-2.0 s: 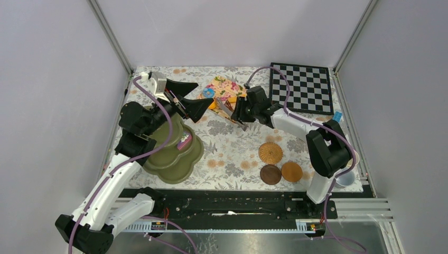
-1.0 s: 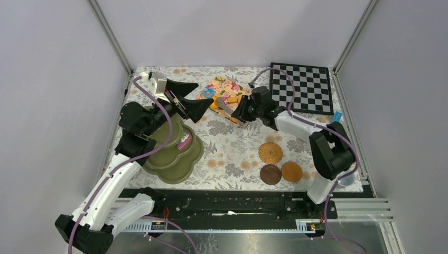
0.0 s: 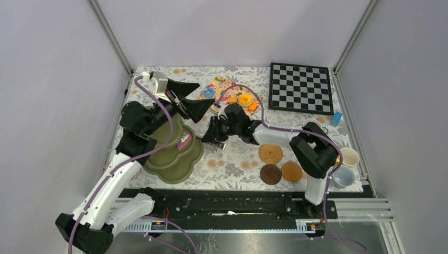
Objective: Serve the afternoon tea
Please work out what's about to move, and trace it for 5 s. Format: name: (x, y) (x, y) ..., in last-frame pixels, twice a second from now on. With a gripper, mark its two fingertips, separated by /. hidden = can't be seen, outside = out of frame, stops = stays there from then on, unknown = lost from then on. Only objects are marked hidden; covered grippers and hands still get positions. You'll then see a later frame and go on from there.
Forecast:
metal tongs: (207, 142) (202, 141) (198, 141) (199, 142) (212, 139) (242, 122) (259, 109) (258, 106) (255, 107) stops
robot's right gripper: (202, 140)/(205, 140) (195, 140)/(198, 140) (192, 142)/(197, 141) (194, 143)/(201, 142) (205, 144)/(211, 143) (246, 122)/(252, 122) (262, 108)/(270, 107) (259, 110)/(267, 108) (256, 111)/(265, 109) stops

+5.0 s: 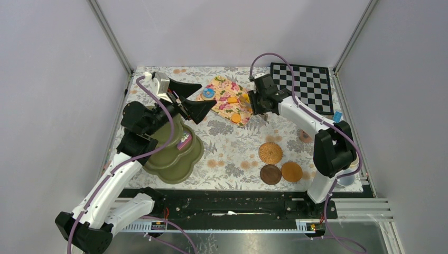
metal tongs: (253, 107) (236, 130) (218, 154) (202, 173) (196, 173) (198, 172) (218, 157) (237, 129) (228, 107) (220, 103) (218, 102)
yellow donut: (245, 99) (222, 123) (198, 148) (178, 168) (175, 168) stops
robot's right gripper: (254, 111)/(261, 109) (248, 124)/(255, 122) (224, 167)/(228, 162) (205, 177)/(208, 170) (201, 177)/(205, 168) (200, 178)/(206, 167) (222, 172)/(229, 163) (246, 136)/(254, 132) (228, 111)/(237, 106) (221, 110)/(230, 104) (219, 108)/(226, 104)

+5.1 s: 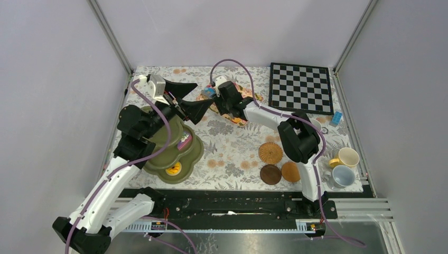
metal tongs: (218, 102) (235, 114) (228, 139) (220, 152) (215, 156) (211, 157) (214, 152) (239, 141) (245, 123) (238, 109) (238, 110)
blue donut: (209, 92) (222, 99) (210, 126) (200, 140) (196, 145) (193, 150) stops
robot's right gripper: (220, 108)/(227, 104) (236, 114)/(242, 111) (232, 145)/(237, 140) (221, 158)/(226, 153) (212, 159)/(217, 153) (211, 163)/(218, 155) (213, 159)/(221, 150) (243, 151)/(251, 145) (249, 122)/(259, 118) (235, 108)/(245, 106) (235, 112)/(244, 110)

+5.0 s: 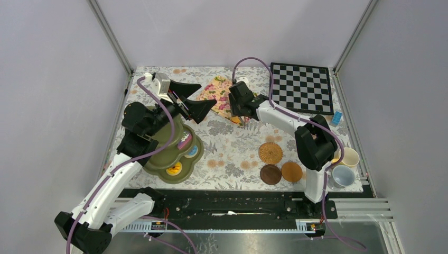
metal tongs: (238, 110) (239, 111) (242, 110) (246, 110) (247, 109) (241, 107) (221, 106) (211, 116) (202, 122) (198, 120) (214, 104)
small oblong orange biscuit: hidden hidden (237, 99) (238, 99) (239, 98) (230, 93) (199, 91) hidden hidden hidden hidden
robot's left gripper: (201, 85)/(216, 99) (202, 85)/(216, 99) (202, 85)/(216, 99) (202, 85)/(216, 100) (199, 84)/(214, 99) (186, 81)/(204, 95) (169, 78)/(189, 90) (165, 76)/(185, 89) stops
robot's right gripper: (235, 112)/(244, 110) (236, 113)/(243, 112) (239, 110)/(245, 110) (248, 112)/(253, 112) (248, 108)/(253, 109) (246, 105)/(251, 105) (226, 107)/(230, 106) (209, 118)/(213, 116) (201, 125)/(206, 122) (199, 122)/(205, 119) (210, 112)/(217, 109)

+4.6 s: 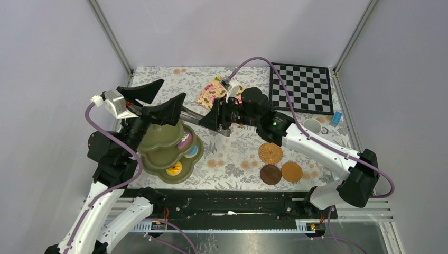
metal tongs: (198, 119) (220, 99) (250, 119) (250, 122) (242, 123) (243, 128) (245, 122) (247, 116) (226, 114) (213, 126) (201, 136)
round orange biscuit: hidden hidden (236, 118) (236, 118) hidden hidden hidden (239, 105) (203, 99) (185, 117) (169, 132)
robot's right gripper: (199, 122)/(205, 119) (224, 105)/(231, 102) (251, 121)/(260, 120) (246, 124)/(255, 123) (238, 124)/(247, 122) (240, 128)/(248, 127) (242, 123)/(249, 122) (249, 117)/(255, 117) (231, 118)/(235, 115) (214, 139)/(216, 135) (209, 139)/(212, 134)

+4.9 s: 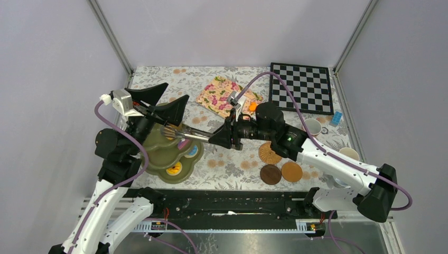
metal tongs: (201, 137) (199, 134) (223, 122) (253, 111) (257, 113) (255, 115) (253, 118) (256, 116) (255, 114) (245, 109) (237, 107)
bright orange pastry: (253, 107) (253, 107) (253, 107) (253, 107) (253, 107) (250, 107) (248, 107) (251, 106) (247, 105) (227, 96) (211, 91)
robot's right gripper: (209, 139)/(212, 134) (206, 138)/(211, 131) (221, 128)/(227, 122) (256, 115)/(264, 114) (255, 113)/(263, 113) (253, 118)/(261, 118) (251, 119)/(257, 119) (253, 115)/(258, 115) (256, 115)/(261, 116) (250, 109)/(253, 111) (235, 119)/(236, 118)

